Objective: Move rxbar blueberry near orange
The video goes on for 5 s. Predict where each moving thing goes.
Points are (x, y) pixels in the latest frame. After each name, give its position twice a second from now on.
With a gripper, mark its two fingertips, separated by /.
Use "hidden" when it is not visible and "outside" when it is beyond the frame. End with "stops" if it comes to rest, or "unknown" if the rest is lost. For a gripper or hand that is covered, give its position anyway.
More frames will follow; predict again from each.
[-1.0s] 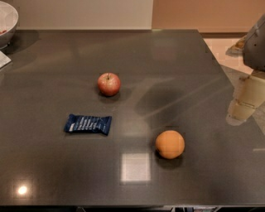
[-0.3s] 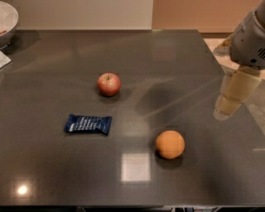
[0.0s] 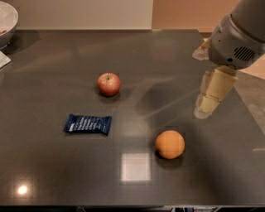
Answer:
blue rxbar blueberry bar: (88, 125) (88, 125) (88, 125) (88, 125) (88, 125) (88, 125) (88, 125) (88, 126) (88, 128) (96, 136) (106, 162)
robot gripper: (201, 115)/(196, 55) (171, 119)/(167, 61) (143, 130)/(140, 70) (120, 144)/(120, 82) (104, 153)/(104, 89) (96, 154)/(98, 93) (92, 151)/(94, 96) (90, 144)/(92, 104) (92, 132)/(93, 123) (102, 128)/(103, 121) (118, 123)/(118, 118)

